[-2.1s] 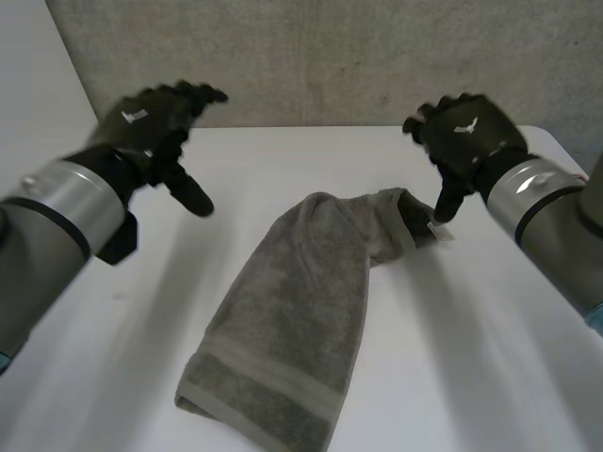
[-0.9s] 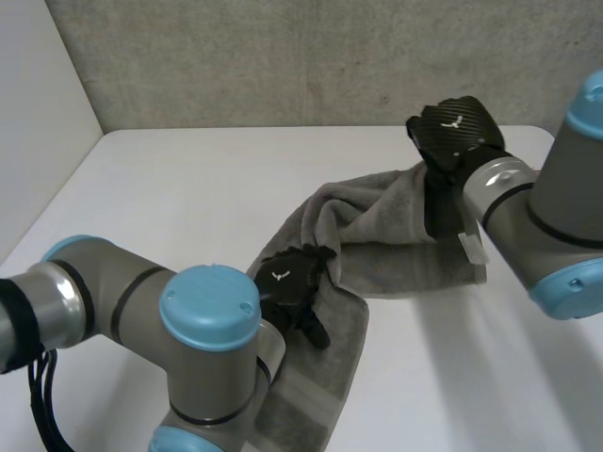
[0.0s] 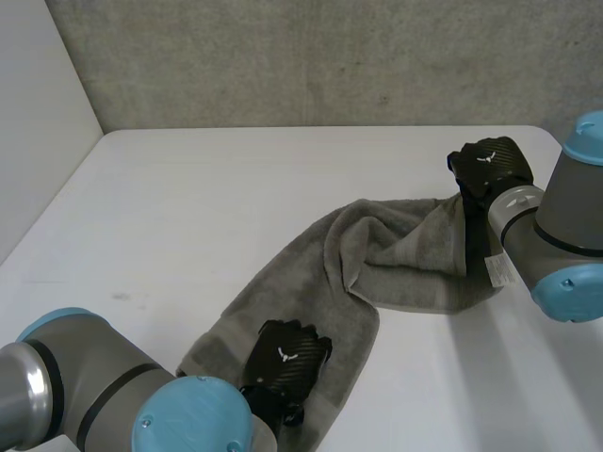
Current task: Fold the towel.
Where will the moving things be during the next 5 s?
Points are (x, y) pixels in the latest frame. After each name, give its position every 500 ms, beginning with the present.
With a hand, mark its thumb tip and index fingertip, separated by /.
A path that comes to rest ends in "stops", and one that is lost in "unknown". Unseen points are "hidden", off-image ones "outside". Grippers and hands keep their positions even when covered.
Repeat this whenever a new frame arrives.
gray towel: (339, 297) (338, 297) (337, 299) (333, 296) (322, 289) (321, 243) (342, 115) (333, 244) (333, 244) (332, 244) (322, 239)
left robot hand: (296, 417)/(328, 350) (288, 413)/(320, 343) (281, 423)/(314, 353) (261, 386)/(287, 331) (206, 290)/(220, 255) (187, 212)/(201, 177) (160, 124)/(174, 87) (189, 263)/(206, 229) (199, 284)/(226, 228) (196, 264)/(216, 217) (175, 239)/(191, 201)
right robot hand: (468, 205)/(453, 172) (468, 208)/(453, 175) (468, 209)/(452, 176) (473, 214)/(457, 182) (491, 220)/(473, 191) (500, 173)/(483, 141) (505, 128)/(492, 94) (491, 258)/(464, 222) (504, 279)/(477, 218) (493, 317)/(460, 252) (476, 318)/(446, 271)

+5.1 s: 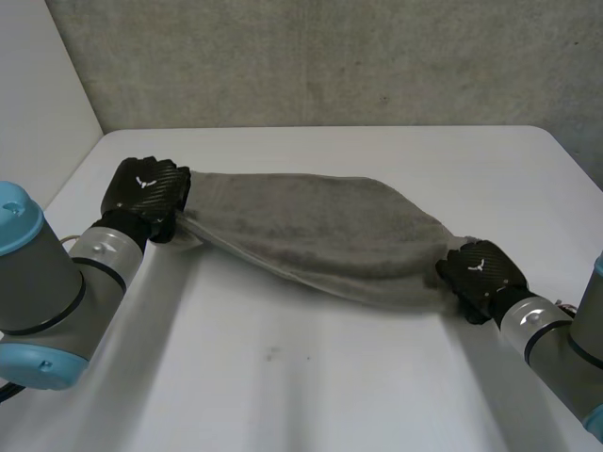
gray towel: (320, 238) (351, 234) (325, 193) (321, 165) (319, 252) (322, 260) (329, 264) (347, 272) (324, 99) (326, 163) (336, 288)
left robot hand: (171, 234)/(186, 198) (158, 279)/(178, 250) (180, 182)/(193, 142) (147, 163)/(164, 133) (159, 304)/(180, 264) (151, 334)/(171, 292) (138, 321)/(162, 278) (110, 280)/(147, 238) outside outside (105, 361)/(149, 323)
right robot hand: (472, 318)/(443, 275) (529, 266)/(501, 225) (512, 151)/(494, 113) (471, 275)/(449, 237) (486, 303)/(459, 263) (503, 322)/(475, 280) (527, 322)/(493, 280) (570, 322)/(516, 280) outside outside (559, 338)/(512, 297)

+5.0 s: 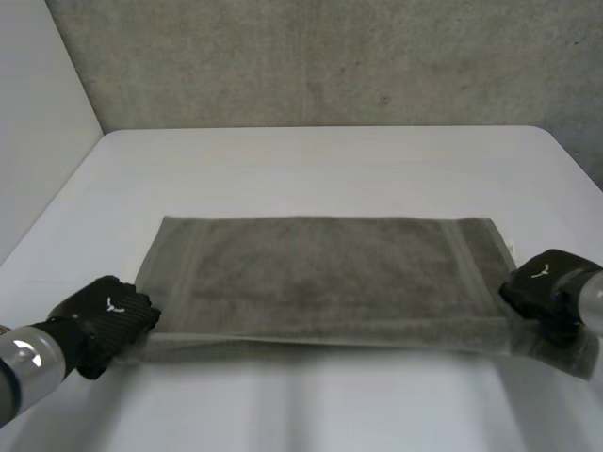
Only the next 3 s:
gray towel: (334, 287) (334, 278) (333, 269) (334, 267) (335, 267) (380, 277) (347, 279)
left robot hand: (106, 365)/(149, 329) (147, 279)/(180, 249) (164, 223)/(203, 174) (168, 233)/(207, 164) (174, 263)/(207, 179) (178, 270)/(210, 185) (185, 273)/(218, 189)
right robot hand: (556, 341)/(510, 300) (517, 270)/(489, 236) (511, 216)/(495, 157) (518, 247)/(500, 186) (524, 299)/(503, 252) (557, 240)/(542, 202) (348, 290)/(322, 254)

